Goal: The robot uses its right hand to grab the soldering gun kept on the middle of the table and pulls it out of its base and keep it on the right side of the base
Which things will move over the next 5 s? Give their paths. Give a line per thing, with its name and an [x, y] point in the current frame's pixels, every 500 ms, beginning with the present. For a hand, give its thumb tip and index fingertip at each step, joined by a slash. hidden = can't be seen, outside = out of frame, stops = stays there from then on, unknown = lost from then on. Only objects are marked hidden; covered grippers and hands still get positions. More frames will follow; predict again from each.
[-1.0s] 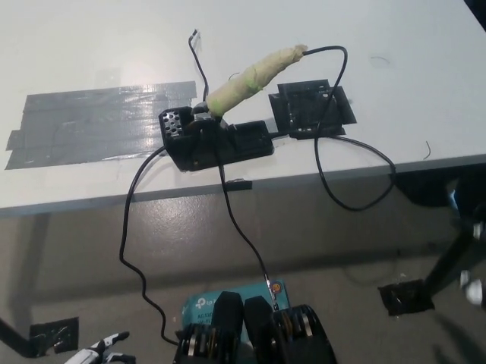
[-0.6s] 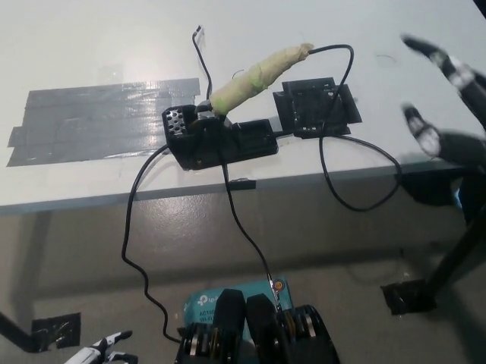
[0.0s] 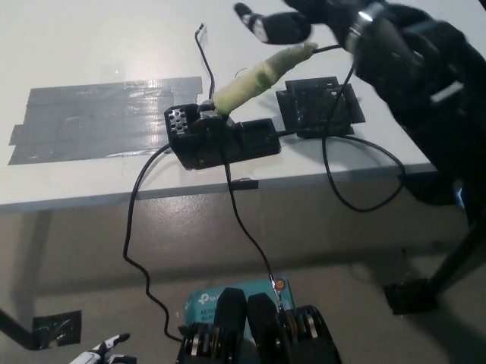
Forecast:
soldering iron with yellow taped handle: [257, 80] [257, 80] [260, 80] [266, 84] [273, 89] [279, 88] [306, 68] [358, 46] [385, 61] [390, 85] [376, 108]
black soldering station base: [220, 137] [220, 137] [223, 136] [224, 136] [228, 135] [233, 134] [230, 133] [221, 134] stops
left robot hand: [137, 360]/[129, 335] [141, 362]/[137, 340] [146, 362]/[141, 338] [153, 362]/[151, 346] [160, 362]/[161, 348] [159, 362]/[160, 351] [155, 362]/[155, 352] [150, 362]/[150, 356] [148, 362]/[149, 359] [151, 362]/[152, 354] [156, 362]/[158, 355]
right robot hand: [237, 6]/[247, 0] [222, 77]/[178, 24] [273, 124]/[234, 71] [277, 119]/[240, 77] [285, 118]/[253, 88] [294, 115]/[264, 91] [320, 97]/[293, 71] [365, 77]/[347, 46] [385, 93]/[375, 59] [384, 115]/[380, 81] [368, 137]/[359, 83]

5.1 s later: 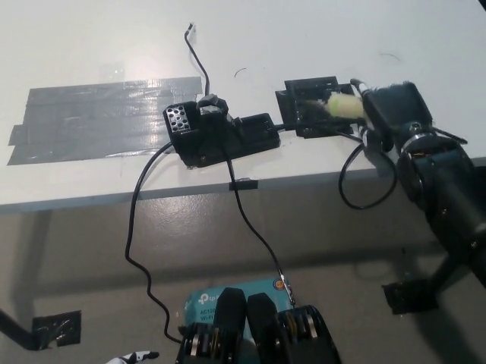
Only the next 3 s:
soldering iron with yellow taped handle: [372, 112] [372, 133] [371, 133] [375, 135] [370, 135] [367, 135] [374, 136]
left robot hand: [157, 362]/[159, 355] [156, 362]/[158, 353] [156, 362]/[157, 358] [154, 362]/[155, 359] [154, 362]/[156, 358] [148, 362]/[148, 356] [141, 362]/[140, 355]
right robot hand: [364, 141]/[354, 83] [369, 158]/[364, 116] [373, 167]/[368, 107] [388, 104]/[396, 27] [427, 227]/[434, 167] [453, 332]/[456, 289] [455, 328]/[453, 290]

